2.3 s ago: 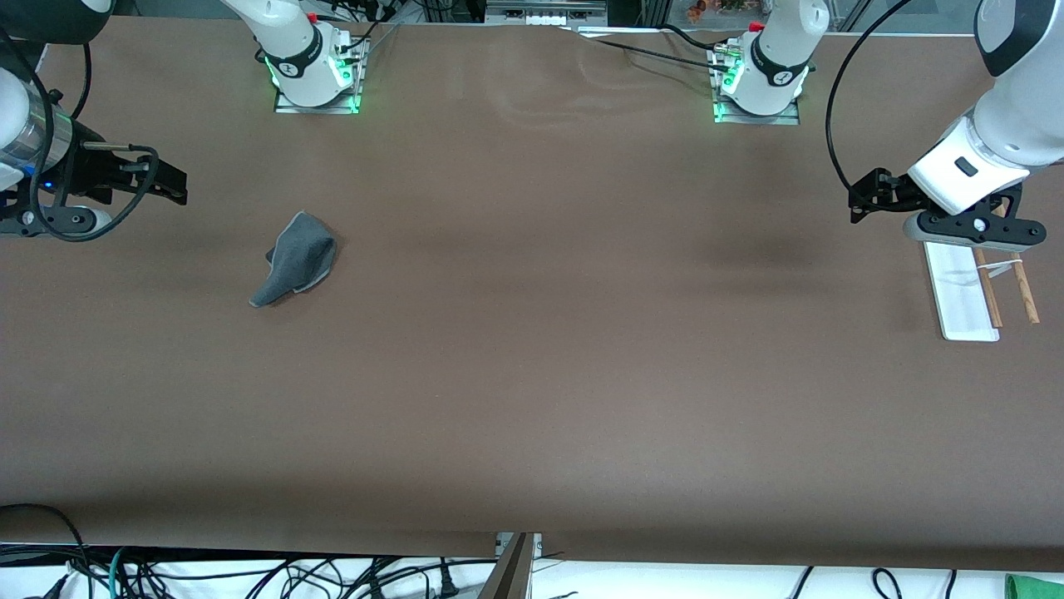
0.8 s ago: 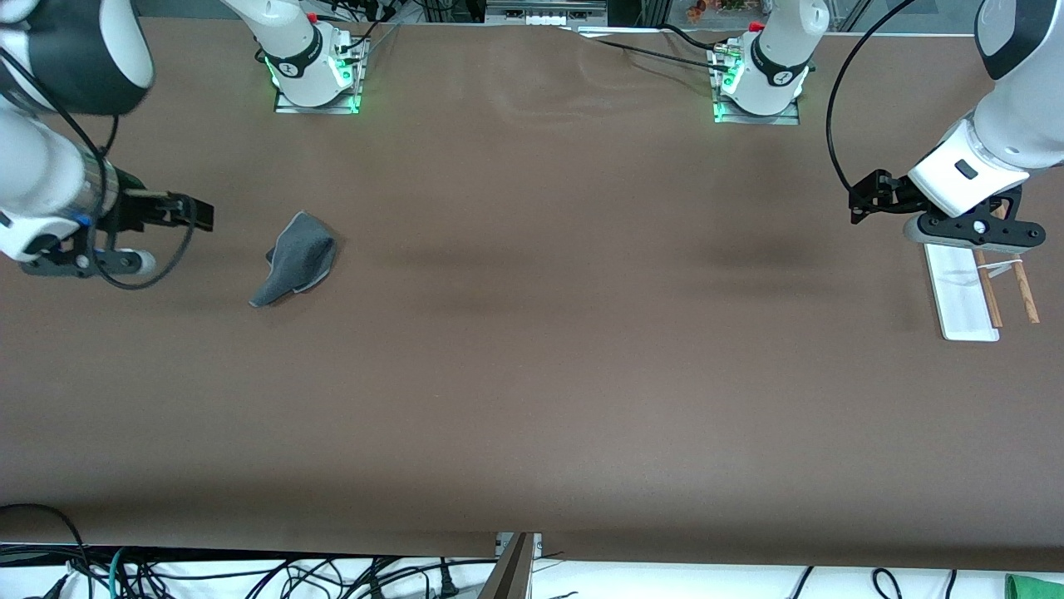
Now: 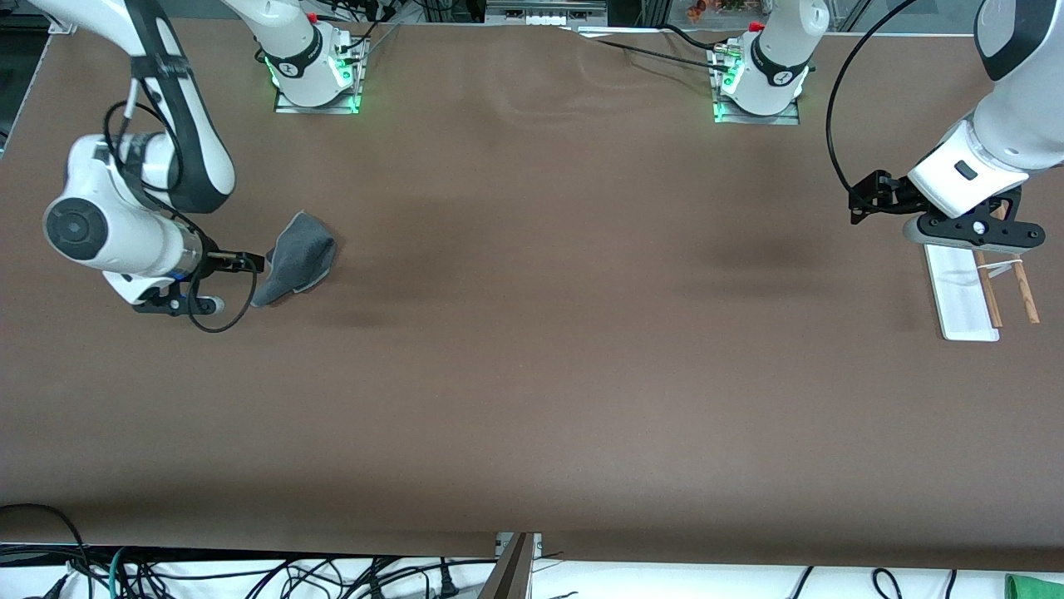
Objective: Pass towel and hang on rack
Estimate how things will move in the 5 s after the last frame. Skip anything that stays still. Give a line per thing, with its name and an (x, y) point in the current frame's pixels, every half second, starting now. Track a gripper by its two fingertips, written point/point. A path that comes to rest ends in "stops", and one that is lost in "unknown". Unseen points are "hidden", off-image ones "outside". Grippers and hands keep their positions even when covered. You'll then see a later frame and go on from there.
grey and red towel: (298, 260) (298, 260) (298, 260) (298, 260) (298, 259) (298, 259) (299, 258) (298, 269) (296, 286) (295, 304) (345, 292)
robot's right gripper: (208, 265)/(256, 267) (215, 278)/(258, 283) (229, 286)/(267, 297) (237, 287)/(270, 307) (237, 286)/(265, 305) (237, 284)/(264, 303) (242, 284)/(265, 300) (248, 288)/(259, 295) (252, 292)/(253, 293) (252, 284)/(253, 284) (292, 271)/(293, 271)

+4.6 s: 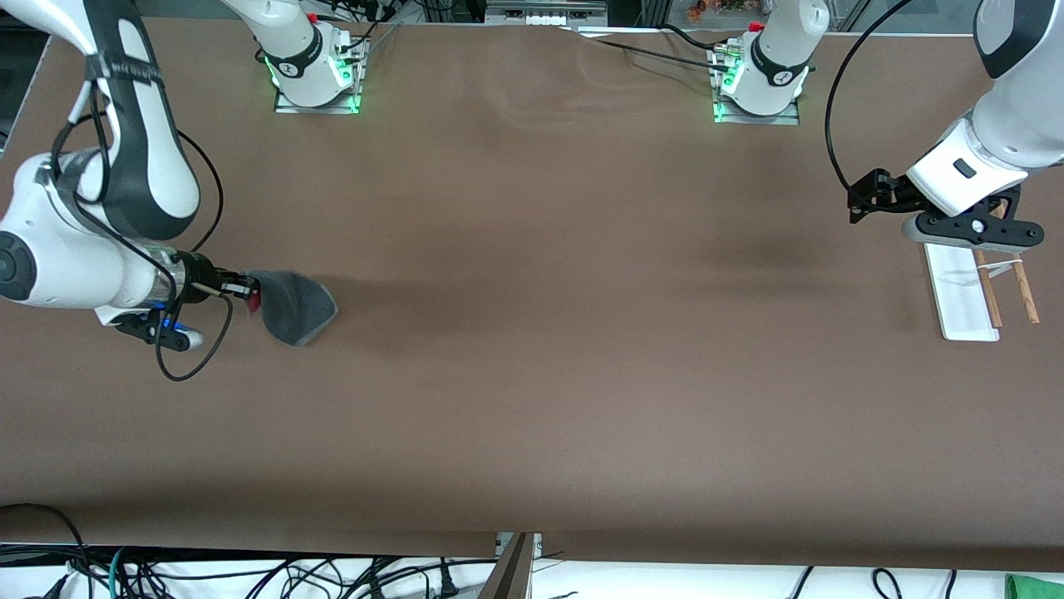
grey and red towel: (294, 306) (353, 289) (414, 269) (478, 239) (543, 209) (584, 177) (602, 148) (605, 137) (613, 136) (642, 165) (718, 232)
robot's left gripper: (854, 217)/(919, 225) (854, 215)/(919, 223) (830, 213)/(892, 223) (752, 217)/(792, 247) (692, 217)/(702, 266) (663, 198)/(652, 253) (631, 194)/(611, 242) (629, 173)/(620, 188) (630, 180)/(629, 181) (675, 186)/(675, 187) (690, 189)/(689, 190)
robot's right gripper: (254, 282)/(255, 282) (303, 268)/(304, 268) (392, 238)/(393, 238) (484, 206)/(486, 206) (553, 171)/(555, 170) (587, 129)/(589, 128) (610, 89)/(611, 88) (613, 84)/(614, 83) (613, 84)/(615, 83) (604, 90)/(622, 79) (578, 94)/(641, 53)

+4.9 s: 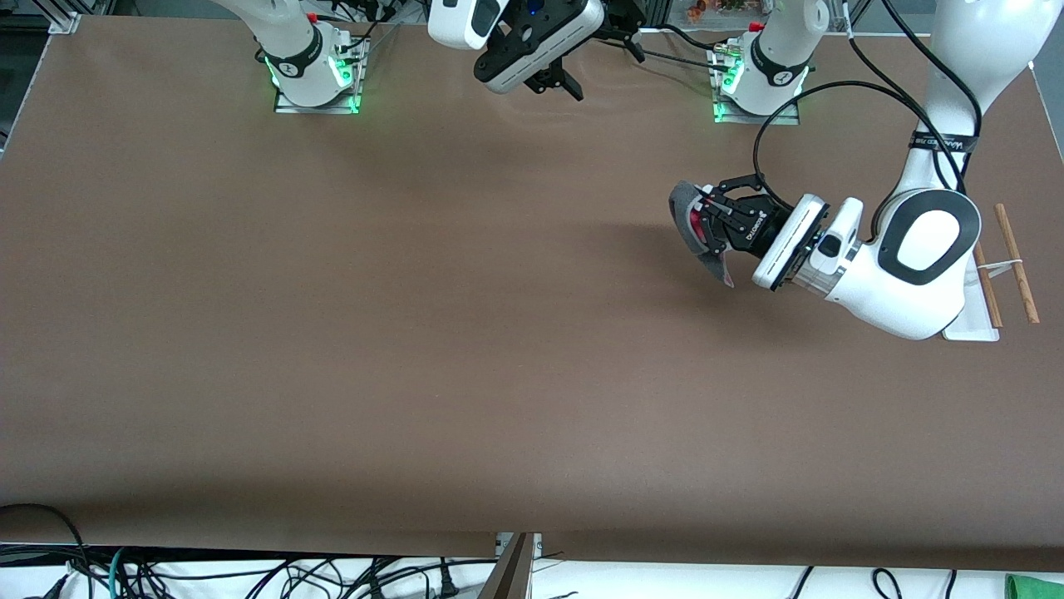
grey and red towel: (698, 228) (774, 243) (851, 244) (924, 253) (976, 261) (982, 259) (991, 256) (995, 257) (985, 258) stops
robot's left gripper: (684, 187)/(683, 188) (757, 199)/(756, 201) (893, 204)/(893, 205) (1013, 205)/(1013, 206) outside outside outside outside outside outside outside
robot's right gripper: (585, 93)/(638, 59) (567, 103)/(631, 61) (431, 182)/(493, 152) (240, 251)/(300, 236) (141, 241)/(211, 236) (69, 217)/(142, 219) (52, 204)/(127, 208) (65, 198)/(139, 201) stops

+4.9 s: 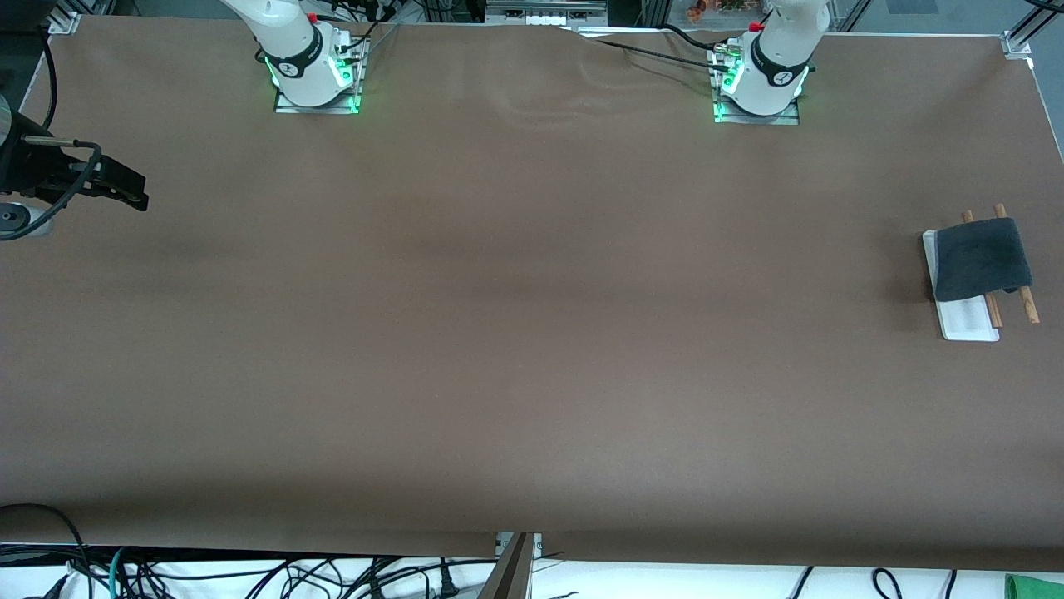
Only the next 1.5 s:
robot's left gripper: outside (992, 241)/(1050, 273) (926, 214)/(994, 222) (904, 185)/(972, 192)

